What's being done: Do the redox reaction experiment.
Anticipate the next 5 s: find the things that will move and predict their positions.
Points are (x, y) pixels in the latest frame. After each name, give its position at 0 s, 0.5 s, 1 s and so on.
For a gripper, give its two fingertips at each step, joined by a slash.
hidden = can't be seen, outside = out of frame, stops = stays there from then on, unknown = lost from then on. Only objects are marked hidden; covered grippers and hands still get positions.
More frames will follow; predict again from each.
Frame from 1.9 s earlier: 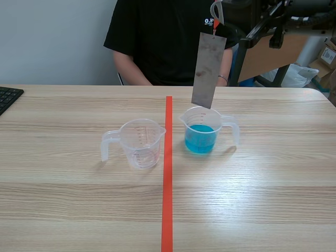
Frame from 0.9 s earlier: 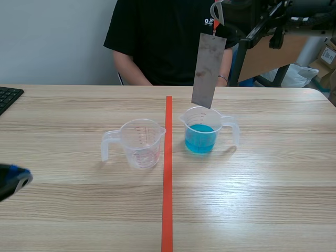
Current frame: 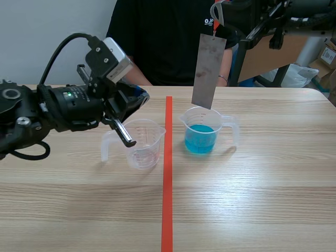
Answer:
metal plate with red clip: (208, 66) (208, 66) (208, 66) (208, 66) (208, 66) (208, 66) (209, 66) (209, 65) (202, 66) (168, 70) (143, 75)
robot's left gripper: (144, 96)/(144, 96) (179, 102)/(179, 102) (184, 100)/(184, 100) (182, 98)/(182, 98) (182, 98)/(182, 98) (182, 98)/(182, 98) (138, 99)/(138, 99) (35, 166)/(35, 166) outside outside outside
robot's right gripper: (216, 6)/(217, 6) (216, 6)/(217, 6) (216, 7)/(217, 6) (216, 7)/(217, 6) (216, 7)/(217, 6) (216, 7)/(217, 6) (216, 7)/(217, 6) (216, 7)/(217, 6) (215, 0)/outside outside (126, 14)/(127, 13)

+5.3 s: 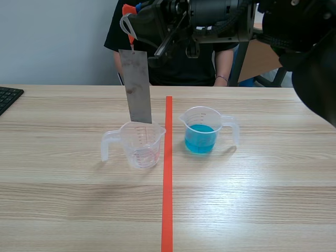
metal plate with red clip: (136, 80) (134, 84) (136, 102) (139, 119) (142, 127) (133, 139) (130, 146) stops
robot's left gripper: outside outside outside outside outside outside outside outside outside/(1, 245) outside/(36, 167) (8, 76)/(50, 115)
robot's right gripper: (124, 20)/(125, 19) (125, 26)/(126, 25) (120, 49)/(121, 48) (134, 80)/(135, 80) (135, 91)/(140, 84) (93, 98)/(123, 69) (103, 64)/(136, 31) (155, 101)/(185, 65) (171, 125)/(207, 73) (212, 127)/(247, 77) (219, 139)/(254, 92)

